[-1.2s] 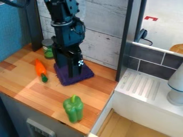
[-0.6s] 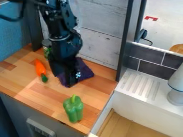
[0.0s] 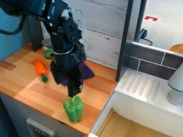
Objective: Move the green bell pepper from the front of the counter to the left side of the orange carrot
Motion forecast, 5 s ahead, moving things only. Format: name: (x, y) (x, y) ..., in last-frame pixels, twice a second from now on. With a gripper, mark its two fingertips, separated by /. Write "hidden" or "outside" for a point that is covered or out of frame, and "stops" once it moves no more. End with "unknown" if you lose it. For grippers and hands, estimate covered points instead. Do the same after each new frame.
green bell pepper: (73, 109) (73, 109) (73, 109) (73, 109) (71, 108) (70, 95) (66, 79) (56, 62) (42, 61) (27, 64) (21, 68)
black robot gripper: (60, 83)/(73, 96) (61, 88)/(74, 100) (62, 92)/(74, 105) (66, 95)/(74, 102) (69, 98)/(72, 100) (67, 85)/(70, 87) (63, 69)/(65, 71) (53, 53)/(55, 54) (38, 53)/(41, 54) (22, 57)/(25, 57) (16, 60)/(19, 61)

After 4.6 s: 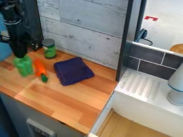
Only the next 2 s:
green bell pepper: (24, 65) (20, 69) (17, 72) stops
black robot gripper: (19, 57)/(22, 57) (15, 61)/(18, 62) (13, 64)/(16, 64) (9, 64)/(21, 66) (3, 53)/(20, 55)

